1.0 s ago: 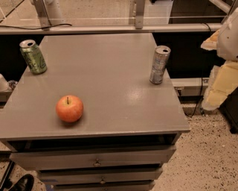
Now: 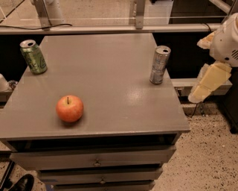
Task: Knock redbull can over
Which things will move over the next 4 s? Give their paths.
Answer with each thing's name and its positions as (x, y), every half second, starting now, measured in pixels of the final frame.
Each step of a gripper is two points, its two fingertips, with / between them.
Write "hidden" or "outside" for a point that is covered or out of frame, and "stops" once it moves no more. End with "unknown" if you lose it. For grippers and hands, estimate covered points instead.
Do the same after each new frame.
silver and blue Red Bull can: (160, 65) (160, 65) (160, 65) (159, 65) (156, 64) (143, 73) (130, 81) stops
robot gripper: (194, 100)/(191, 98) (179, 96)/(176, 94) (163, 92)/(161, 90) (153, 83)/(151, 81) (142, 74)/(141, 72) (128, 72)/(127, 69) (115, 69)/(113, 66) (131, 69)/(130, 66) (165, 66)/(164, 63)

